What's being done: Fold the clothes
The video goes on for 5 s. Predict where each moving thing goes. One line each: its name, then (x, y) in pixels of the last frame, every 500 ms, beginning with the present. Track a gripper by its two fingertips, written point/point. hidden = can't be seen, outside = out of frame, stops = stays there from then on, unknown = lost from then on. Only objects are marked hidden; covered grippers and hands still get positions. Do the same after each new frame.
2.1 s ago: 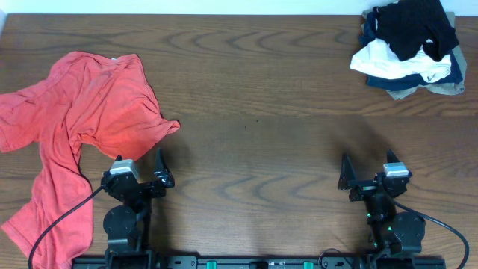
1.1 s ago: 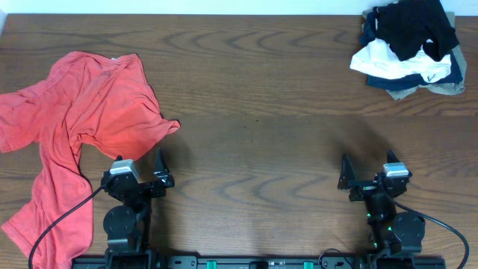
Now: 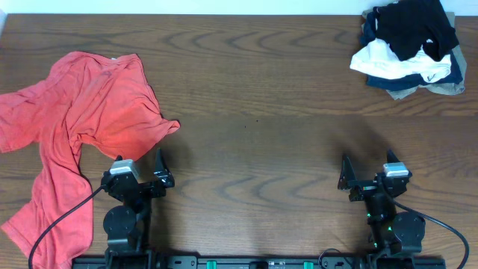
left gripper: (119, 156)/(159, 149) (119, 156)/(159, 149) (119, 156)/(159, 149) (119, 156)/(159, 149) (119, 156)/(159, 149) (119, 156)/(159, 149) (119, 156)/(159, 149) (119, 156)/(159, 149) (119, 156)/(159, 149) (115, 151)/(158, 143) (116, 125)/(161, 119)
right gripper: (344, 154)/(390, 150) (344, 154)/(390, 150) (344, 154)/(390, 150) (344, 154)/(390, 150) (344, 154)/(390, 150) (344, 154)/(390, 150) (344, 154)/(390, 150) (346, 153)/(392, 150) (348, 152)/(394, 149) (355, 135)/(403, 131) (348, 103)/(394, 100)

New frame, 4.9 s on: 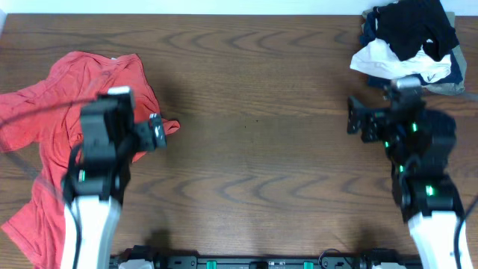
red T-shirt: (77, 140) (77, 140) (77, 140) (77, 140) (82, 140) (115, 139) (179, 139) (217, 138) stops
left gripper: (111, 127)/(157, 120) (136, 118)/(179, 115) (147, 127)/(175, 125) (161, 127)/(175, 126) (187, 120)/(194, 121) (230, 118)/(240, 122) (277, 128)/(294, 138) (258, 120)/(288, 131) (160, 131)/(198, 138) (159, 178)/(188, 189) (174, 180)/(190, 188)
right gripper: (351, 101)/(397, 97) (336, 112)/(381, 111) (336, 112)/(381, 111) (338, 112)/(381, 111) (339, 113)/(381, 111) (345, 112)/(386, 111) (359, 109)/(399, 112) (361, 107)/(402, 111) (342, 109)/(385, 108) (339, 108)/(381, 111) (339, 108)/(381, 111)

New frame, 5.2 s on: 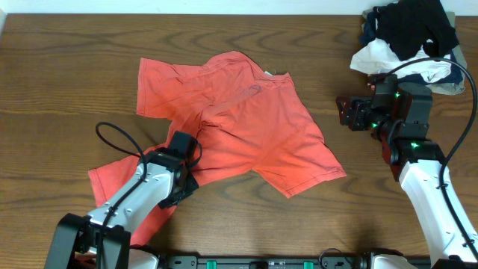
red T-shirt: (217, 138) (216, 141) (214, 134) (214, 129) (214, 129) (214, 129) (213, 129) (210, 128) (203, 128) (195, 129) (194, 129)
left gripper: (181, 182)/(190, 187) (181, 172)/(187, 175) (166, 146)/(173, 147) (163, 139)/(182, 141) (176, 160)/(209, 162) (186, 173)/(205, 172) (189, 167)/(196, 166) (142, 138)/(150, 138) (87, 116)/(94, 115) (63, 114)/(72, 111) (120, 136)/(143, 137)

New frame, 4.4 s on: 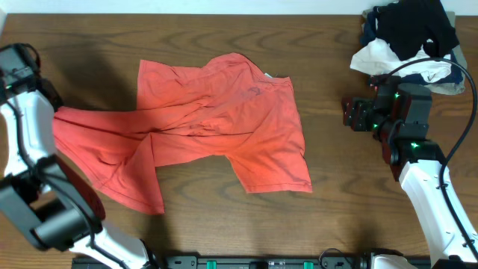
left gripper: (52, 109)/(58, 106) (109, 131)/(128, 132) (166, 153)/(199, 158) (160, 202)/(193, 183) (154, 207)/(179, 185) (156, 209)/(177, 189) (153, 216)/(174, 194) (151, 219)/(169, 200) (156, 205)/(162, 200) (148, 172)/(154, 168) (127, 131)/(134, 128)
right gripper: (344, 109)/(381, 111) (344, 109)/(381, 111) (344, 109)/(381, 111) (344, 111)/(381, 113) (344, 111)/(381, 114) (344, 111)/(381, 114) (343, 112)/(381, 114) (342, 113)/(380, 115) (334, 116)/(371, 119) (306, 131)/(343, 128) (292, 160)/(321, 152)

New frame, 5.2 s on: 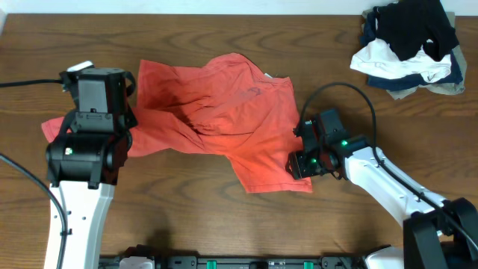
red T-shirt: (198, 122) (198, 122) (199, 122) (199, 123) (199, 123) (190, 115) (190, 97) (210, 82) (230, 82) (243, 9) (238, 38)
left gripper: (120, 123)/(127, 120) (117, 122)/(123, 119) (116, 121)/(123, 118) (116, 121)/(123, 118) (117, 122)/(124, 119) (116, 118)/(122, 115) (79, 114)/(86, 112) (23, 98)/(31, 99) (75, 35)/(82, 33) (75, 7)/(82, 6) (84, 55)/(91, 53)
right gripper: (291, 169)/(317, 161) (294, 178)/(318, 175) (294, 176)/(317, 174) (297, 175)/(317, 174) (299, 183)/(310, 181) (312, 132)/(318, 130) (363, 54)/(368, 51) (431, 6)/(437, 4) (406, 4)/(412, 2) outside outside

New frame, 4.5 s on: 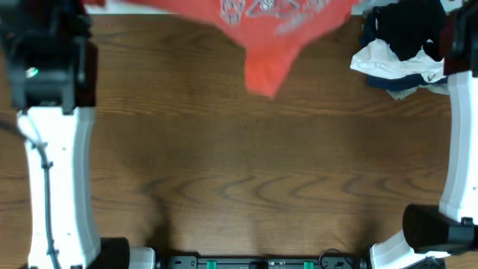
red T-shirt: (243, 9) (238, 38) (232, 68) (227, 97) (226, 123) (223, 114) stops
left gripper: (75, 7)/(82, 6) (84, 55)/(91, 53) (93, 102)/(99, 99) (102, 149)/(108, 146) (125, 196)/(131, 192) (125, 162)/(131, 158) (128, 150)/(136, 145) (116, 120)/(135, 115) (99, 86)/(132, 81) (97, 83)/(130, 78) (101, 86)/(123, 82)
right gripper: outside outside outside (388, 91)/(392, 87) (368, 152)/(372, 148) (343, 111)/(346, 107) (328, 104)/(332, 100) (309, 83)/(325, 78) (289, 59)/(321, 53) (284, 56)/(316, 50) (287, 55)/(308, 50)

